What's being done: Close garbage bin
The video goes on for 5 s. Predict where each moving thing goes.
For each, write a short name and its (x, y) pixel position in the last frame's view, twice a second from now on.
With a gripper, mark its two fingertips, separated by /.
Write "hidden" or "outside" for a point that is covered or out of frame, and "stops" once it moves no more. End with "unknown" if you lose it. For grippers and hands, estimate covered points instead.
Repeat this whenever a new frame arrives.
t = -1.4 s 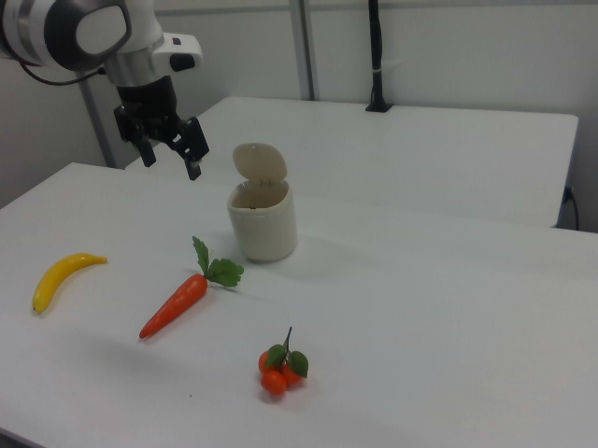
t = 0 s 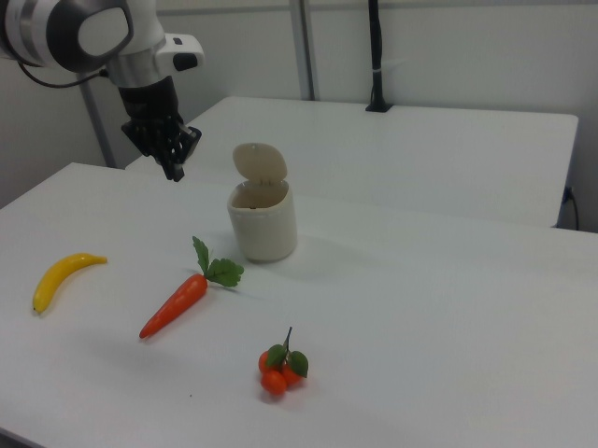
cream bin lid: (260, 163) (260, 163) (260, 163) (260, 163) (260, 164) (259, 166) (258, 169) (258, 171) (259, 180) (259, 189) (260, 194)
gripper: (182, 179)/(176, 177) (192, 164)/(192, 164) (235, 140)/(235, 140) (262, 128)/(262, 128) (266, 130)/(265, 130) (266, 134)/(266, 134) (269, 141)/(269, 141) (271, 162)/(271, 162) (265, 184)/(264, 184) (261, 201)/(261, 201) (262, 203)/(261, 203)

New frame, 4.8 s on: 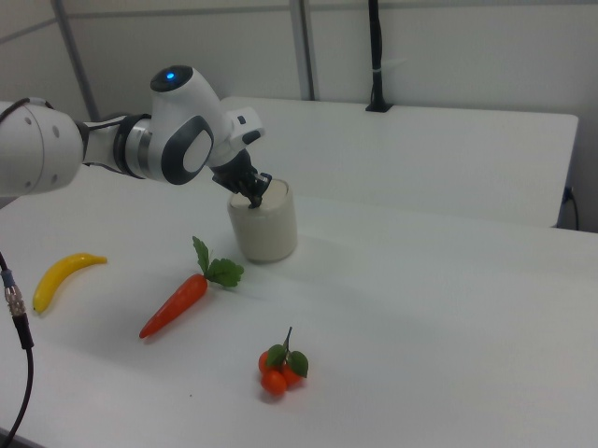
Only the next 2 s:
gripper: (262, 203)/(261, 203) (261, 200)/(260, 200) (238, 176)/(216, 170) (190, 169)/(150, 156) (192, 170)/(150, 160)

